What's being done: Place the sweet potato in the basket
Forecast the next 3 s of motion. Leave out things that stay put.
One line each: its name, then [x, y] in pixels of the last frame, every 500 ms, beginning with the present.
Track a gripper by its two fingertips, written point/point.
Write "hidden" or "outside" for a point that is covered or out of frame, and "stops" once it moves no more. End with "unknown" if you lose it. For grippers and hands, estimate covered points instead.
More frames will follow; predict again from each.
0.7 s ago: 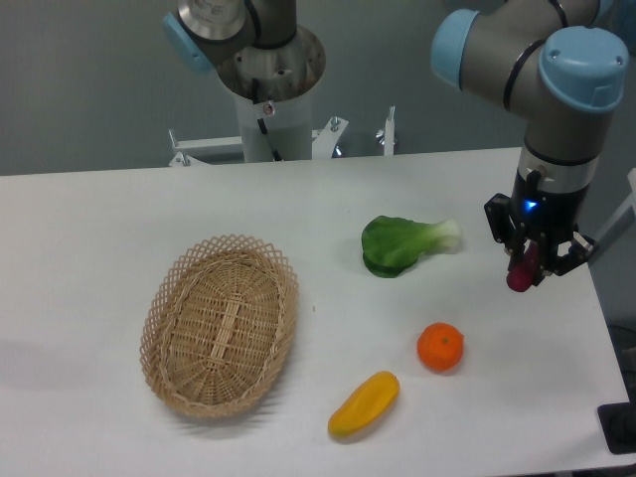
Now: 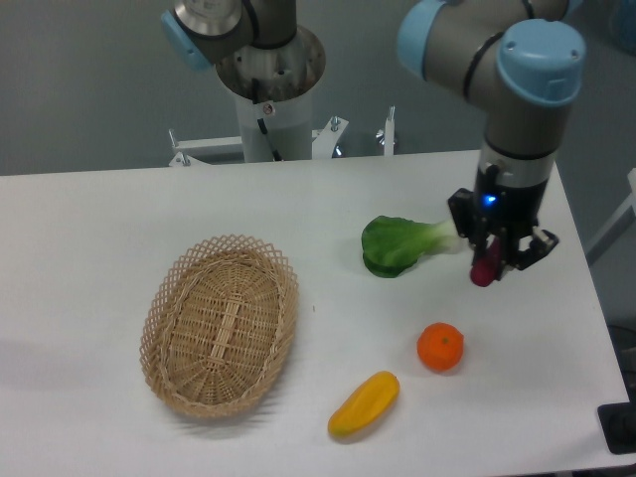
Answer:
purple sweet potato: [488, 262] [395, 288] [286, 316] [240, 319] [225, 326] [237, 338] [237, 338]
gripper: [499, 272]/[484, 263] [402, 301]/[388, 294] [301, 332]/[286, 328] [232, 342]/[220, 336] [225, 344]/[204, 330] [272, 368]/[222, 345] [398, 354]/[336, 335]

